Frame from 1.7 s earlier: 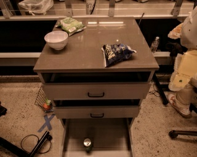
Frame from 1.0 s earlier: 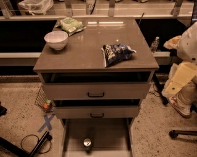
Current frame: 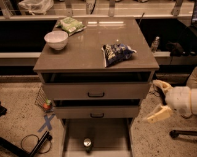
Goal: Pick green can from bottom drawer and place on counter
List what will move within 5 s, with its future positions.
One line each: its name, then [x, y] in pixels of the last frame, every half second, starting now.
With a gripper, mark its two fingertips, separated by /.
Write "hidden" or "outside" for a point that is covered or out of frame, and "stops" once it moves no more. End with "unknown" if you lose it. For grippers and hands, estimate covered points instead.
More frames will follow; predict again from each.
robot gripper: [144, 120]/[153, 82] [146, 122]/[157, 83] [142, 127]/[151, 90] [123, 145]/[133, 108] [111, 154]/[122, 119] [105, 156]/[116, 123] [99, 153]/[109, 122] [92, 151]/[100, 122] [89, 150]/[96, 121] [87, 150]/[93, 123] [85, 152]/[88, 128]

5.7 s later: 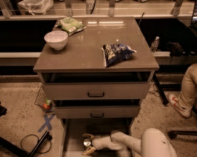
green can: [88, 145] [87, 145] [86, 145] [86, 145] [90, 141] [100, 134] [104, 134] [104, 137] [103, 138] [109, 129] [116, 113]
robot gripper: [83, 154]/[83, 135] [81, 151]/[82, 138] [81, 150]/[81, 139] [80, 149]/[81, 140] [84, 144]/[86, 134] [93, 137]/[96, 127] [97, 137]/[100, 125] [96, 140]/[100, 128] [96, 142]/[99, 129] [100, 130]/[106, 118] [106, 112]/[114, 101]

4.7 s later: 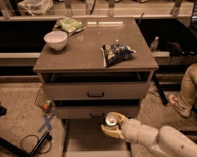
green can: [111, 125] [119, 107] [122, 88] [122, 75] [122, 69] [123, 41] [126, 15] [117, 7] [105, 4] [106, 2] [106, 5]
robot gripper: [102, 126]/[108, 114] [109, 104]/[117, 95] [112, 85]/[121, 76] [112, 70]/[122, 62] [111, 65]/[121, 57] [112, 35]/[122, 29] [115, 7]/[125, 4] [107, 1]/[116, 0] [98, 0]/[105, 0] [99, 0]/[106, 0] [99, 1]/[106, 0]

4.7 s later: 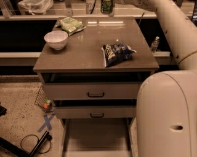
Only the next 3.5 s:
green can: [107, 2] [106, 7] [107, 11] [108, 16] [108, 20] [107, 23] stops
robot gripper: [100, 0]/[107, 0] [99, 2]/[106, 0] [99, 6]/[106, 3] [101, 11]/[107, 7] [100, 15]/[106, 10] [99, 18]/[105, 13] stops

